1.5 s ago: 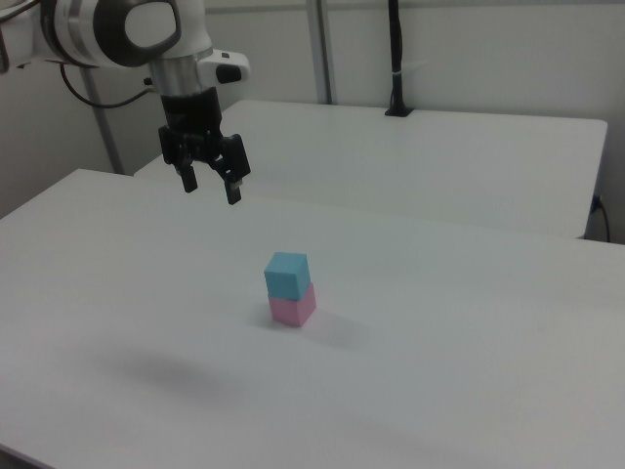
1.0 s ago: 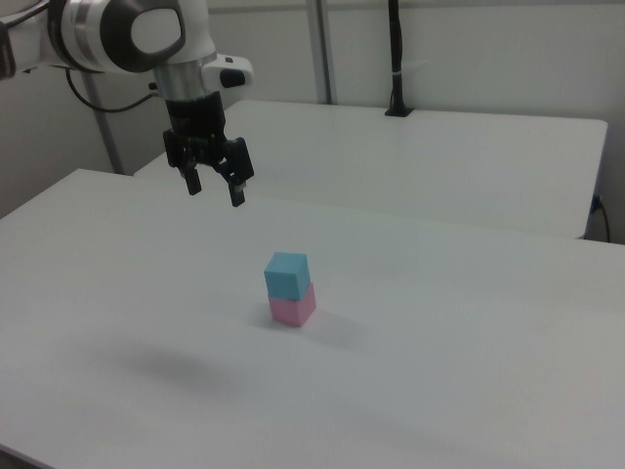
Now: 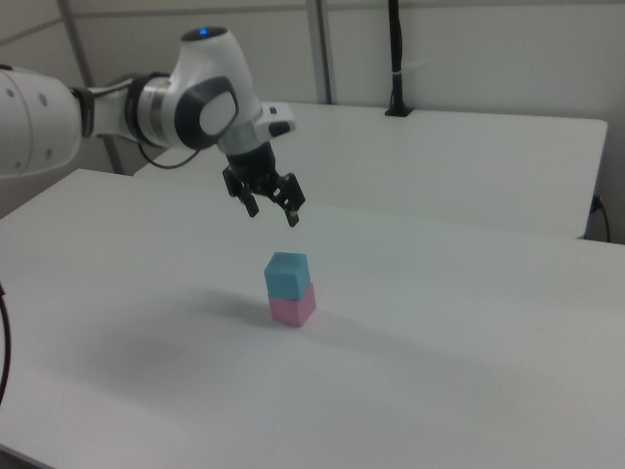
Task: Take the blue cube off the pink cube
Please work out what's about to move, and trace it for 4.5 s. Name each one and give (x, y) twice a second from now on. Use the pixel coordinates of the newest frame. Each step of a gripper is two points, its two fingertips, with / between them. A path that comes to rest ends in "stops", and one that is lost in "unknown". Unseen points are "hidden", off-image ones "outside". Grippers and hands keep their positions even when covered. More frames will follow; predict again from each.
blue cube: (287, 276) (287, 276) (287, 276) (293, 281) (325, 308) (357, 335) (370, 368) (383, 401) (392, 425) (392, 425)
black robot gripper: (253, 215)/(293, 225) (256, 235)/(299, 242) (260, 255)/(304, 259) (269, 275)/(315, 278) (302, 301)/(346, 308) (335, 326)/(378, 337) (341, 351)/(392, 361) (345, 376)/(404, 385) (321, 361)/(383, 369) (220, 241)/(275, 250)

